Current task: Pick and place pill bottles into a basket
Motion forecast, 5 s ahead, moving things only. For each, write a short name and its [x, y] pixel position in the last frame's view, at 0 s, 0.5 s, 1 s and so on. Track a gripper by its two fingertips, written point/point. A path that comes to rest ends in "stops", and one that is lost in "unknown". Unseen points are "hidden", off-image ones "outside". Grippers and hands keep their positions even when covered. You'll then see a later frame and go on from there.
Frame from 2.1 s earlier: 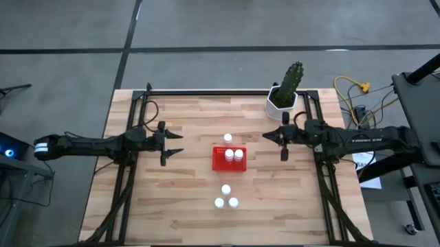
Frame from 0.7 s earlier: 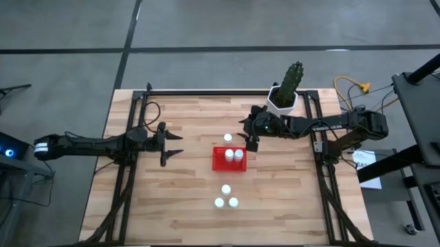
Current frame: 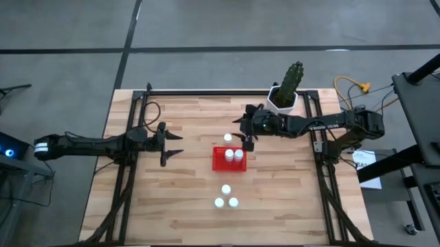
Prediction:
robot's right gripper: [231, 132]/[232, 123] [228, 136]/[228, 126] [227, 137]/[227, 127] [224, 137]/[224, 127] [228, 139]/[228, 130] stops

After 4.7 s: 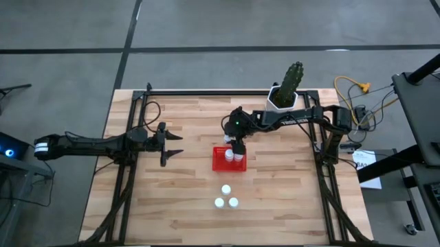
white pill bottle: [228, 140] [228, 140] [228, 140] [228, 140] [228, 140] [227, 139] [225, 135] [225, 136] [224, 139] [229, 148] [234, 158]
robot's right gripper: [226, 142]/[226, 134] [228, 142]/[228, 134] [227, 143]/[227, 135] [226, 144]/[226, 135] [226, 143]/[226, 136] [226, 142]/[226, 137] [224, 138]/[224, 132] [223, 135]/[223, 129] [223, 142]/[221, 136] [229, 154]/[226, 148] [235, 161]/[232, 155]

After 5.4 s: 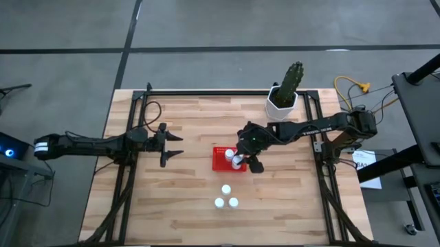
white pill bottle: [236, 162] [239, 164] [240, 165] [240, 165] [237, 165] [225, 165] [227, 166] stops

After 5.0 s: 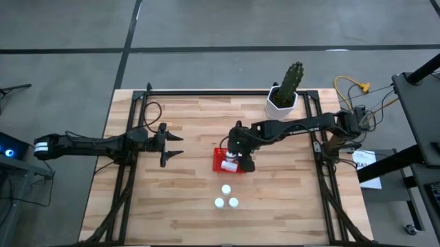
robot's right gripper: [235, 160]/[235, 152] [234, 164]/[233, 156] [234, 167]/[233, 159] [233, 172]/[232, 163] [229, 170]/[228, 162] [228, 166]/[227, 158] [228, 168]/[226, 160] [227, 168]/[226, 160] [231, 168]/[229, 160] [227, 163]/[226, 155] [227, 163]/[226, 155]

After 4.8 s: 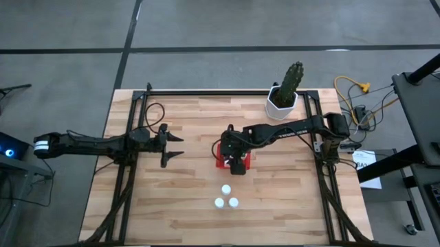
robot's right gripper: [227, 163]/[226, 155] [226, 163]/[226, 155] [224, 160]/[224, 152] [226, 160]/[227, 149] [230, 158]/[231, 148] [230, 163]/[230, 153] [230, 162]/[230, 152] [229, 158]/[230, 149] [230, 160]/[231, 151] stops

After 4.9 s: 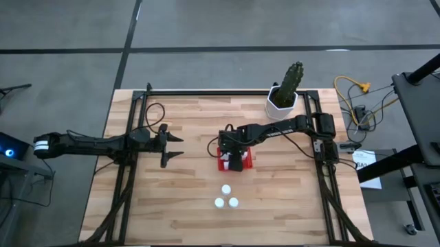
white pill bottle: [228, 156] [225, 154] [223, 152] [219, 144] [215, 138] [216, 138] [216, 137] [215, 135] [213, 134] stops
robot's left gripper: [184, 141]/[184, 152] [184, 141]/[184, 152] [185, 140]/[185, 151] [188, 138]/[187, 150] [197, 137]/[196, 149] [203, 133]/[202, 144] [205, 133]/[203, 143] [206, 138]/[205, 147] [209, 134]/[209, 144] [209, 130]/[210, 140] [209, 130]/[210, 139]
robot's right gripper: [230, 158]/[230, 154] [228, 157]/[228, 152] [227, 155]/[227, 151] [223, 146]/[223, 141] [219, 142]/[219, 137] [220, 142]/[220, 137] [220, 141]/[220, 136] [218, 138]/[217, 133] stops

